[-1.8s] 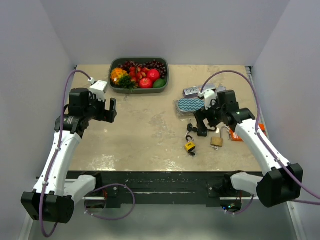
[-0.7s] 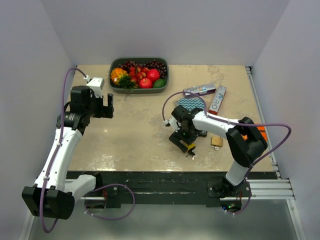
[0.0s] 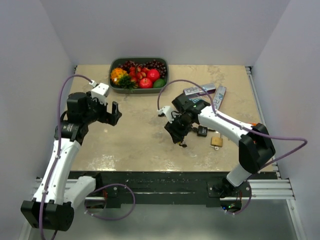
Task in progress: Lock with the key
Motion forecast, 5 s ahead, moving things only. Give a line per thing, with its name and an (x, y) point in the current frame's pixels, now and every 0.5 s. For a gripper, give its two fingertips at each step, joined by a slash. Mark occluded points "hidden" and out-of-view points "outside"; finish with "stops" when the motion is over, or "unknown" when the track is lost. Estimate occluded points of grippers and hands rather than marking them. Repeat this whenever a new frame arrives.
yellow padlock: (179, 137) (170, 143) (167, 150) (166, 153) (165, 154) (165, 155) (166, 148) (166, 141) (166, 136) stops
small silver keys: (183, 145) (178, 153) (175, 158) (174, 160) (174, 161) (174, 161) hidden hidden hidden hidden hidden
robot's left gripper: (105, 106)/(121, 114) (129, 124)/(132, 144) (152, 142)/(150, 154) (158, 147)/(156, 154) (158, 149)/(157, 152) (156, 151)/(156, 152) (155, 147)/(155, 148) (158, 137)/(158, 138) (159, 136)/(159, 136) stops
robot's right gripper: (175, 141)/(178, 136) (168, 150)/(167, 144) (165, 157)/(162, 151) (164, 160)/(161, 155) (164, 162)/(161, 157) (165, 163)/(160, 153) (173, 145)/(170, 130) (169, 149)/(167, 130) (167, 144)/(166, 134) (167, 141)/(166, 135) (166, 140)/(166, 134)

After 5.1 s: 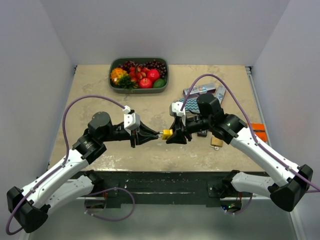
yellow padlock: (166, 134) (166, 134) (166, 133) (166, 134) (164, 135) (162, 134) (161, 133) (159, 131) (158, 137) (158, 138) (153, 133)
robot's left gripper: (158, 134)/(158, 136) (157, 134)/(157, 137) (160, 134)/(160, 135) (162, 134)/(162, 136) (161, 137)/(161, 138) (153, 131)/(154, 140) (155, 127)/(156, 135) (154, 130)/(154, 130) (152, 137)/(152, 137) (153, 136)/(153, 136) (152, 134)/(152, 134)
robot's right gripper: (166, 140)/(166, 134) (166, 140)/(166, 134) (166, 140)/(166, 134) (164, 141)/(164, 136) (165, 143)/(164, 138) (162, 140)/(162, 134) (161, 139)/(161, 133) (162, 141)/(161, 128) (167, 141)/(166, 130) (166, 140)/(165, 134) (166, 137)/(166, 136)

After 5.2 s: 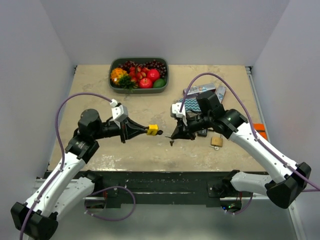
yellow padlock: (151, 130) (125, 109) (97, 102) (95, 104) (111, 113) (135, 128) (151, 138) (155, 142) (156, 144) (158, 146) (158, 147)
small silver keys: (171, 140) (161, 132) (122, 124) (113, 127) stops
robot's left gripper: (146, 129)/(146, 129) (114, 97)/(114, 97) (92, 104)/(92, 104) (90, 105)/(90, 105) (100, 110)/(101, 110) (133, 125)/(133, 125) (146, 136)/(146, 136) (150, 139)/(150, 139) (151, 140)/(151, 140) (153, 142)/(153, 142) (154, 142)/(154, 143)
robot's right gripper: (171, 137)/(171, 137) (164, 127)/(164, 127) (119, 122)/(119, 122) (115, 126)/(117, 124) (123, 122)/(129, 109) (163, 135)/(165, 113) (165, 153)/(162, 130) (165, 153)/(160, 135) (163, 151)/(160, 137) (163, 151)/(159, 140) (162, 151)/(159, 142)

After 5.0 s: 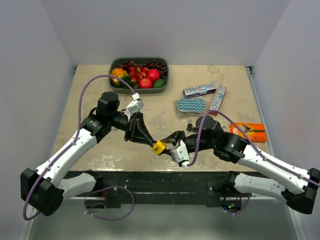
yellow padlock: (158, 146) (158, 148) (157, 146) (156, 144) (156, 142) (154, 143) (152, 144) (154, 143) (156, 145) (155, 144) (152, 138)
robot's left gripper: (154, 142)/(154, 143) (155, 143)/(155, 143) (155, 141)/(155, 141) (154, 139)/(154, 140) (154, 137)/(154, 137) (151, 133)/(151, 134) (148, 139)/(148, 139) (151, 138)/(151, 138) (153, 139)/(153, 140) (150, 140)/(150, 140) (149, 132)/(149, 133)
robot's right gripper: (162, 151)/(159, 142) (162, 153)/(159, 145) (161, 153)/(159, 144) (161, 150)/(160, 144) (159, 149)/(159, 143) (161, 142)/(162, 136) (168, 143)/(168, 123) (162, 153)/(159, 134) (160, 149)/(158, 140) (160, 151)/(158, 131) (156, 147)/(159, 131)

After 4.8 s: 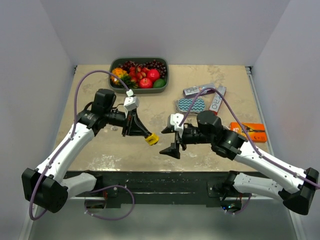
yellow padlock: (151, 139) (153, 137) (152, 134) (150, 122) (146, 114) (145, 115) (143, 117) (142, 117) (129, 116) (104, 116) (97, 123)
robot's left gripper: (149, 133)/(149, 134) (149, 132)/(149, 132) (149, 129)/(149, 130) (135, 115)/(143, 117) (138, 124)/(143, 117) (141, 123)/(143, 112) (142, 121)/(143, 111) (142, 118)/(142, 112) (127, 116)/(133, 114) (97, 115)/(105, 116) (95, 124)/(103, 125)
robot's right gripper: (160, 151)/(161, 132) (152, 143)/(154, 133) (151, 137)/(153, 132) (148, 120)/(152, 116) (146, 113)/(150, 110) (145, 113)/(148, 110) (141, 114)/(145, 111) (140, 115)/(144, 112) (143, 116)/(155, 103) (157, 115)/(170, 102) (160, 118)/(172, 106)

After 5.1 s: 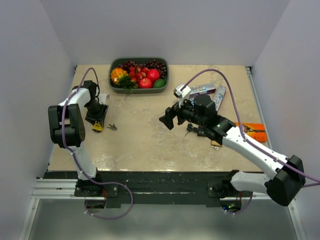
black padlock with keys: (203, 130) (203, 130) (203, 130) (203, 130) (203, 130) (203, 130) (201, 129) (192, 123) hidden hidden hidden
robot's left gripper: (95, 125)/(103, 126) (93, 124)/(106, 126) (88, 90)/(104, 95) (100, 88)/(115, 95) (106, 85)/(118, 95) (106, 85)/(119, 96) (110, 88)/(121, 99) (141, 116)/(143, 136) (179, 146)/(171, 155) (185, 147)/(179, 151) (180, 147)/(180, 148)
robot's right gripper: (160, 118)/(172, 106) (161, 118)/(173, 107) (179, 119)/(192, 107) (199, 135)/(207, 121) (202, 140)/(207, 127) (201, 135)/(203, 125) (198, 135)/(200, 127) (182, 123)/(188, 122) (172, 130)/(180, 135) (167, 133)/(175, 139) (166, 132)/(174, 138)

